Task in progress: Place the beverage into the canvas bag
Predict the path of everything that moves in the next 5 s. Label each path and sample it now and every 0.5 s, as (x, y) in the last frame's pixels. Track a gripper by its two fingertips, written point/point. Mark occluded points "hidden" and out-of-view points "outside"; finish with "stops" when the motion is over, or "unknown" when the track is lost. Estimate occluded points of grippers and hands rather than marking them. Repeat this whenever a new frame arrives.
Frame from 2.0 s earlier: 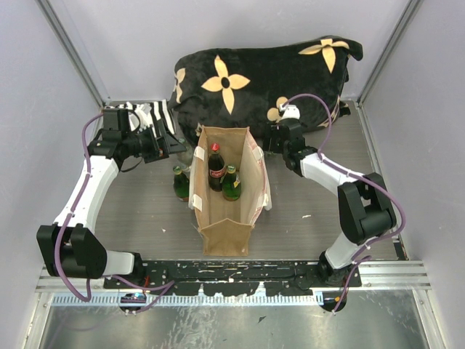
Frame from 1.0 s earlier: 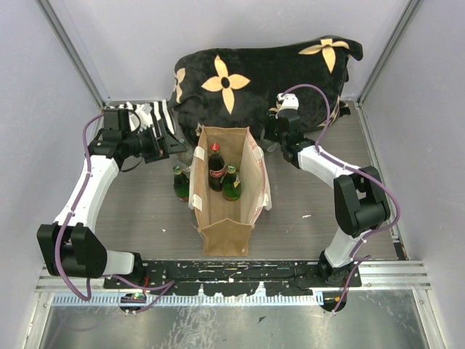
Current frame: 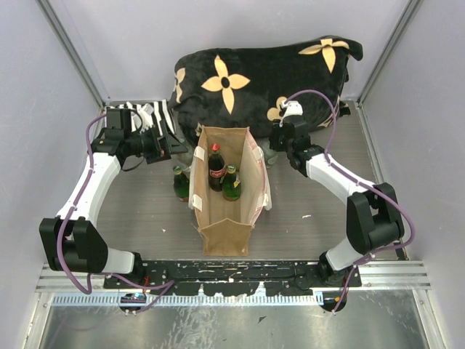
clear glass bottle: (270, 153) (275, 161) (280, 158) (280, 134) (278, 121) (261, 101) (228, 137) (219, 167) (219, 179) (218, 188) (219, 197)
robot's right gripper: (271, 138)/(278, 137) (277, 146)/(285, 146) (281, 142)/(288, 142) (283, 118)/(291, 117) (281, 100)/(290, 99) (266, 85)/(275, 83) (229, 121)/(236, 117) (215, 151)/(222, 146) (216, 168)/(222, 163) (213, 172)/(219, 167) (214, 185)/(220, 180)

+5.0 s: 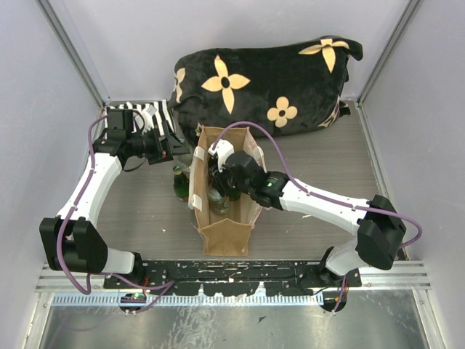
green glass bottle: (181, 185) (181, 185) (181, 185) (181, 185) (181, 185) (181, 185) (181, 185) (181, 185) (181, 185) (179, 180) (184, 145)
robot's left gripper: (173, 158)/(189, 151) (173, 158)/(188, 151) (173, 158)/(188, 151) (168, 163)/(185, 159) (164, 163)/(184, 169) (161, 167)/(178, 175) (165, 170)/(181, 177) (170, 168)/(182, 174) (175, 172)/(180, 174) (171, 166)/(177, 168) (172, 128)/(178, 131)
robot's right gripper: (214, 183)/(220, 178) (213, 186)/(218, 181) (214, 189)/(226, 179) (211, 178)/(230, 165) (217, 144)/(241, 135) (232, 150)/(257, 144) (237, 154)/(261, 149) (239, 153)/(264, 148) (241, 153)/(265, 149) (241, 155)/(268, 150) (251, 154)/(280, 152)

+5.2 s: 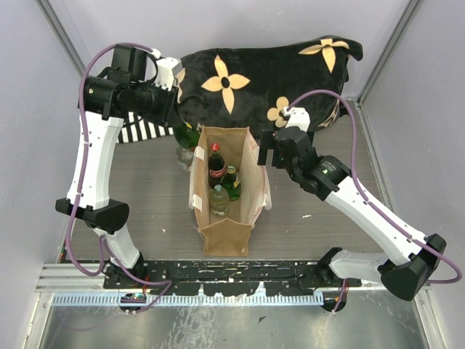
green glass bottle: (185, 133) (191, 129) (205, 142) (222, 162) (231, 188) (234, 197) (235, 207) (234, 209) stops
robot's left gripper: (173, 120)/(179, 122) (182, 107)/(187, 110) (184, 101)/(190, 104) (220, 136)/(224, 141) (232, 165)/(235, 170) (236, 177)/(239, 182) (237, 190)/(240, 196) (239, 196)/(242, 202) (236, 196)/(241, 211) (244, 168)/(252, 190) (176, 104)/(194, 111)
robot's right gripper: (262, 151)/(291, 151) (264, 155)/(293, 156) (264, 156)/(292, 157) (266, 156)/(294, 158) (273, 160)/(302, 162) (275, 162)/(304, 164) (277, 162)/(306, 166) stops

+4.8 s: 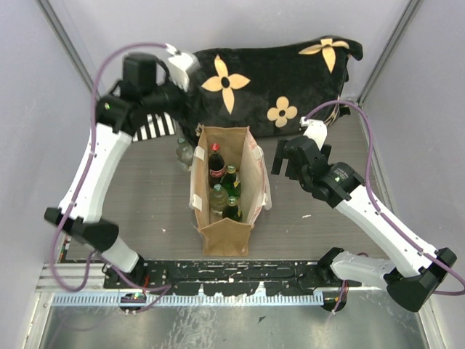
clear glass bottle: (185, 154) (185, 154) (185, 154) (185, 154) (185, 154) (185, 153) (186, 152) (185, 150) (184, 130) (185, 117) (201, 123)
robot's left gripper: (195, 104)/(212, 117) (176, 129)/(193, 135) (174, 139)/(189, 145) (175, 142)/(185, 146) (178, 145)/(185, 148) (177, 145)/(187, 149) (179, 144)/(184, 146) (176, 140)/(181, 143) (171, 125)/(177, 128) (168, 112)/(174, 116) (179, 114)/(185, 118)
robot's right gripper: (278, 162)/(308, 166) (278, 163)/(308, 167) (280, 166)/(309, 172) (282, 169)/(310, 175) (282, 170)/(311, 176) (283, 170)/(311, 176) (282, 172)/(311, 178) (281, 172)/(310, 178) (279, 173)/(307, 178) (274, 173)/(302, 178) (271, 174)/(299, 179)

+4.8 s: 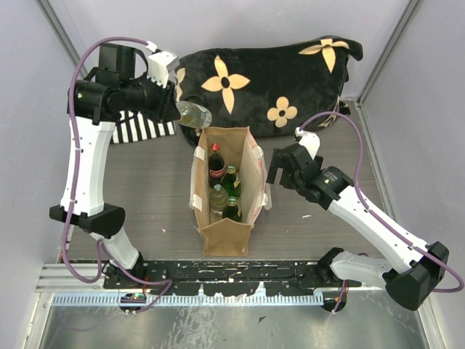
clear glass bottle: (192, 114) (214, 138) (215, 171) (212, 195) (212, 206) (215, 210) (215, 214) hidden hidden hidden hidden
robot's left gripper: (173, 111)/(179, 115) (189, 125)/(193, 130) (195, 161)/(197, 167) (191, 179)/(192, 186) (198, 196)/(199, 203) (206, 198)/(207, 205) (209, 208)/(209, 215) (208, 217)/(208, 223) (210, 220)/(210, 227) (211, 219)/(211, 229) (217, 207)/(219, 227)
robot's right gripper: (272, 174)/(300, 179) (271, 175)/(298, 180) (271, 179)/(299, 183) (272, 181)/(299, 185) (275, 183)/(302, 188) (275, 184)/(303, 189) (277, 187)/(304, 192) (279, 189)/(306, 194) stops

